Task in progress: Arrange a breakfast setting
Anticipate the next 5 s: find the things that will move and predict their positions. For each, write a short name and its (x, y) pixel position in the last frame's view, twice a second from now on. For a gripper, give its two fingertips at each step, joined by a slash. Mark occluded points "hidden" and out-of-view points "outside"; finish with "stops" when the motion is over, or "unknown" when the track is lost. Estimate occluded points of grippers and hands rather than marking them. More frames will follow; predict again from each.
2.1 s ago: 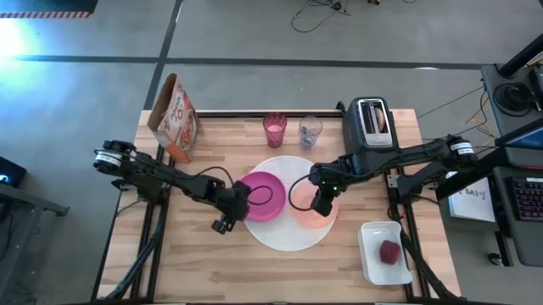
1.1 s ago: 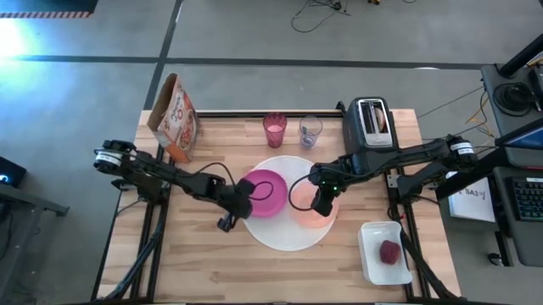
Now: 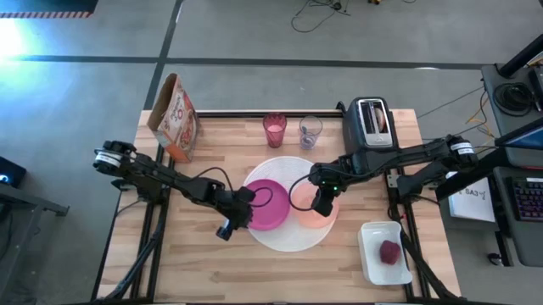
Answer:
pink translucent cup: (275, 130) (275, 130) (275, 130) (275, 130) (275, 130) (274, 129) (273, 129) (275, 139) (277, 151) (279, 155) (279, 158)
robot's left gripper: (251, 222)/(248, 227) (247, 206)/(244, 211) (252, 178)/(249, 183) (266, 127)/(265, 133) (274, 130)/(273, 135) (274, 132)/(273, 137) (271, 139)/(271, 139) (269, 145)/(269, 145) (272, 163)/(272, 163) stops
robot's right gripper: (315, 199)/(316, 196) (309, 189)/(310, 186) (308, 186)/(308, 183) (308, 187)/(308, 183) (310, 187)/(311, 184) (311, 186)/(311, 183) (311, 186)/(311, 183) (311, 186)/(312, 183) (316, 187)/(317, 183) stops

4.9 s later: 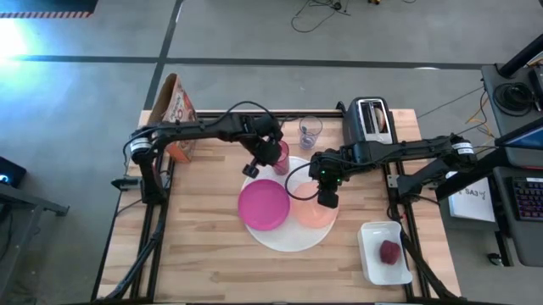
robot's left gripper: (273, 165)/(273, 165) (274, 163)/(272, 166) (274, 162)/(272, 165) (263, 163)/(261, 166) (235, 170)/(233, 173) (226, 179)/(225, 183) (231, 184)/(230, 188) (237, 184)/(236, 188) (239, 182)/(238, 186) stops
robot's right gripper: (316, 187)/(317, 183) (316, 187)/(317, 183) (316, 187)/(317, 183) (317, 187)/(317, 183) (320, 182)/(320, 178) (325, 179)/(325, 175) (327, 179)/(327, 175) (337, 179)/(337, 175) (342, 180)/(342, 177) (344, 180)/(343, 177) (343, 175)/(343, 172)

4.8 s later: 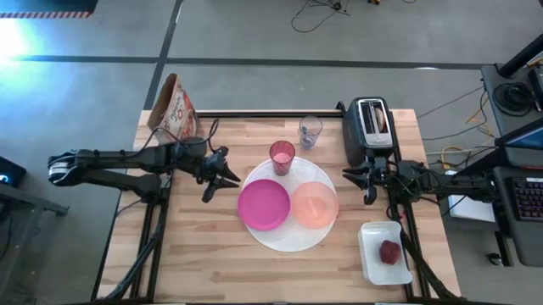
robot's left gripper: (240, 182)/(239, 186) (244, 184)/(243, 187) (237, 168)/(238, 172) (228, 155)/(232, 162) (200, 129)/(211, 139) (175, 122)/(189, 130) (174, 132)/(189, 138) (183, 144)/(197, 150) (187, 153)/(201, 158) (175, 155)/(190, 157) (169, 156)/(185, 155)

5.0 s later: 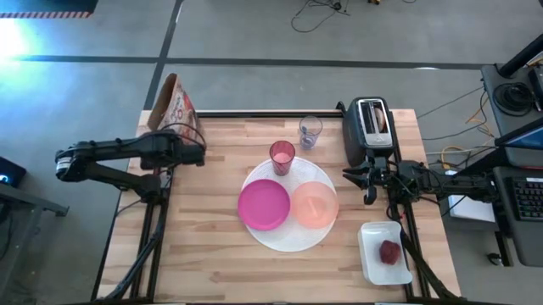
orange cereal box: (175, 120) (174, 120) (172, 120) (174, 119) (173, 119) (179, 117) (190, 119) (199, 123) (210, 141) (235, 182) (253, 205)
robot's left gripper: (169, 156)/(185, 155) (165, 154)/(182, 150) (160, 147)/(179, 143) (167, 137)/(186, 134) (171, 138)/(185, 136) (180, 135)/(180, 135) (191, 119)/(191, 119) (184, 126)/(184, 126) (198, 139)/(198, 139) (221, 183)/(221, 183) (236, 205)/(236, 205)

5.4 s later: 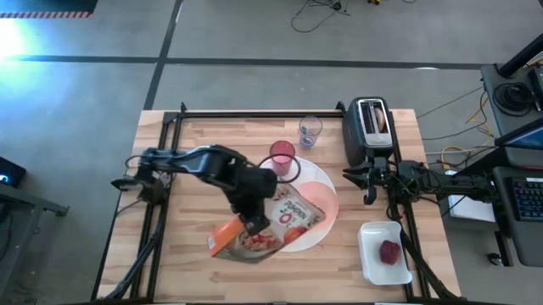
orange cereal box: (267, 222) (267, 221) (269, 224) (277, 226) (287, 228) (293, 229) (291, 230) (285, 227) (275, 221) (268, 218) (257, 213)
robot's left gripper: (254, 220)/(254, 220) (260, 209)/(260, 209) (265, 206)/(265, 206) (273, 203)/(273, 203) (283, 199)/(283, 199) (291, 201)/(291, 201) (290, 199)/(290, 199) (283, 198)/(283, 198) (270, 204)/(270, 204) (264, 207)/(264, 207) (251, 215)/(251, 215)

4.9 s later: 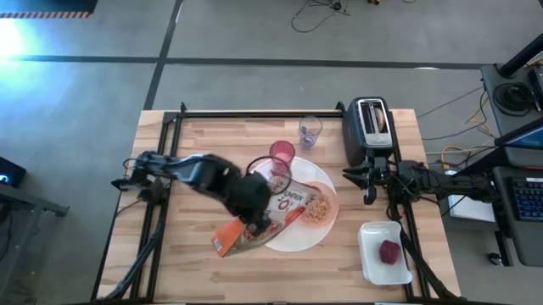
orange cereal box: (263, 216) (235, 203) (208, 168) (202, 156) (205, 155) (199, 136) (193, 125) (188, 124) (183, 124) (184, 128) (184, 131)
robot's left gripper: (255, 215)/(255, 215) (226, 208)/(226, 208) (202, 169)/(202, 169) (196, 155)/(196, 155) (200, 157)/(200, 157) (200, 142)/(200, 142) (196, 139)/(196, 139) (191, 138)/(191, 138) (184, 141)/(185, 141) (183, 151)/(190, 151) (187, 160)/(195, 161)

